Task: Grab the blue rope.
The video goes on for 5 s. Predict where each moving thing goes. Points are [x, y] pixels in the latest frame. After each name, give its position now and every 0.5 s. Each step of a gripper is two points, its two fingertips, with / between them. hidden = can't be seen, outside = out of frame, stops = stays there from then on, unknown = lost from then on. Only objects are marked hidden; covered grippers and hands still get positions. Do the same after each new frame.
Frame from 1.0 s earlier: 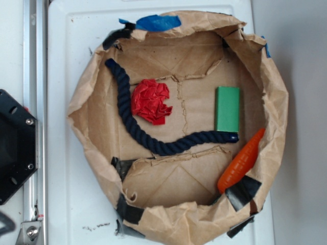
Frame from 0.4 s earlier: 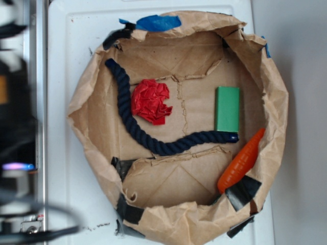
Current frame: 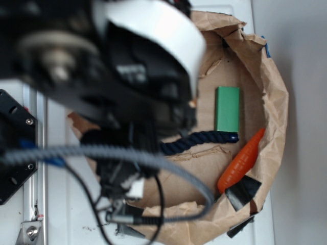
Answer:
robot's right gripper: [138, 118]/[126, 192] [158, 158]/[140, 213] [153, 142]/[134, 198] [176, 110]/[160, 166] [186, 107]/[172, 155] [182, 130]/[166, 173] [184, 132]/[168, 172] [184, 131]/[167, 171] [184, 136]/[178, 179] [183, 145]/[180, 188] [186, 148]/[184, 185]

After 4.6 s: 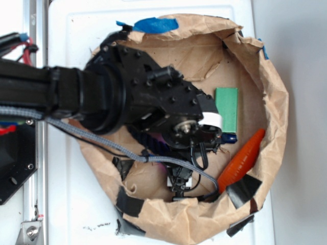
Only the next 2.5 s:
dark blue rope: [149, 137] [149, 137] [149, 137] [145, 135] [129, 125] [128, 108]
robot's right gripper: [184, 145]/[182, 188] [185, 150]/[184, 183] [185, 156]/[183, 177] [177, 158]/[176, 178] [154, 145]/[152, 170] [149, 124]/[148, 153]

